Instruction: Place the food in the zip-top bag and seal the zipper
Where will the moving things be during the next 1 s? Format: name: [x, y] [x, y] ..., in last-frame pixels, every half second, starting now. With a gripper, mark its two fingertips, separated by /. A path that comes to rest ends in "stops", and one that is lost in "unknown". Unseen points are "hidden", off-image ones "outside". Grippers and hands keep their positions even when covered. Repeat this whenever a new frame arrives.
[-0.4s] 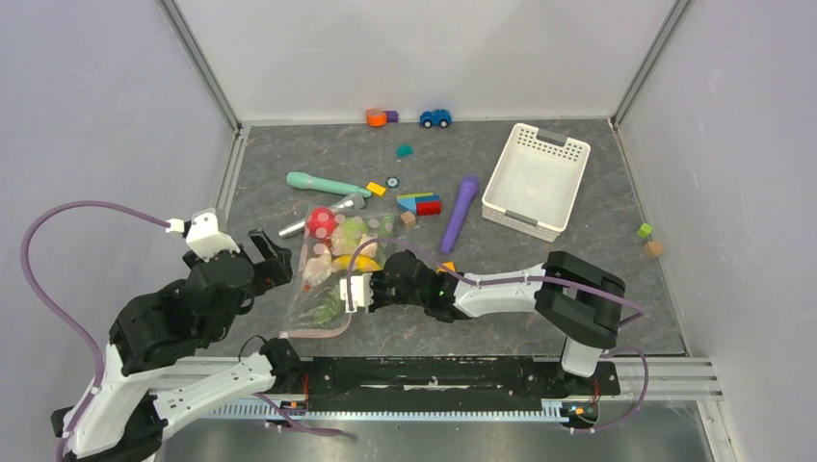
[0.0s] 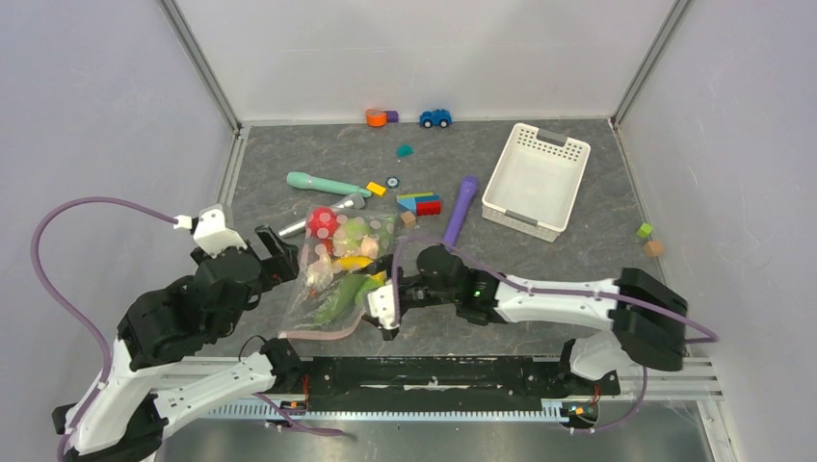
robot's left gripper: [255, 260]/[295, 247] [281, 257]/[322, 246] [280, 256]/[321, 244]
robot's right gripper: [362, 314]/[353, 273] [468, 177]/[506, 159] [575, 219]/[612, 232]

